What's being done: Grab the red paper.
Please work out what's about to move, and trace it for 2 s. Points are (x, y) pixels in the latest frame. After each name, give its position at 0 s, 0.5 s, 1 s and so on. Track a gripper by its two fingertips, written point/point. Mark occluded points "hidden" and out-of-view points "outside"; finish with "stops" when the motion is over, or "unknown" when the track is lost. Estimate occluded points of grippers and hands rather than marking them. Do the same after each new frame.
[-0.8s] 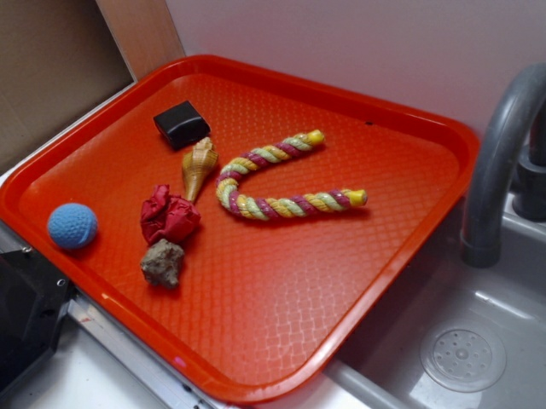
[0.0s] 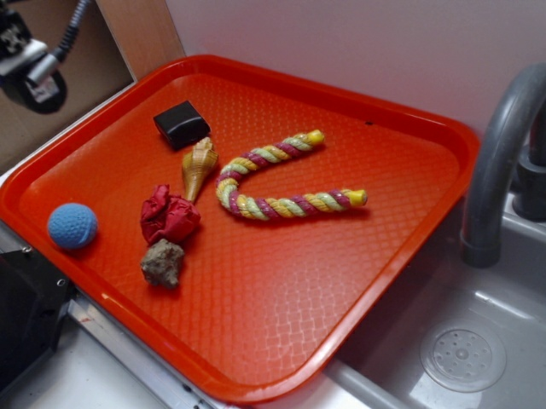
crumpled red paper: (169, 216) (169, 216) (169, 216) (162, 216) (154, 216)
robot's right gripper: (9, 67)/(54, 83) (95, 133)/(141, 145) (154, 176)/(198, 193) (173, 213)/(211, 237) (168, 199)/(196, 217)

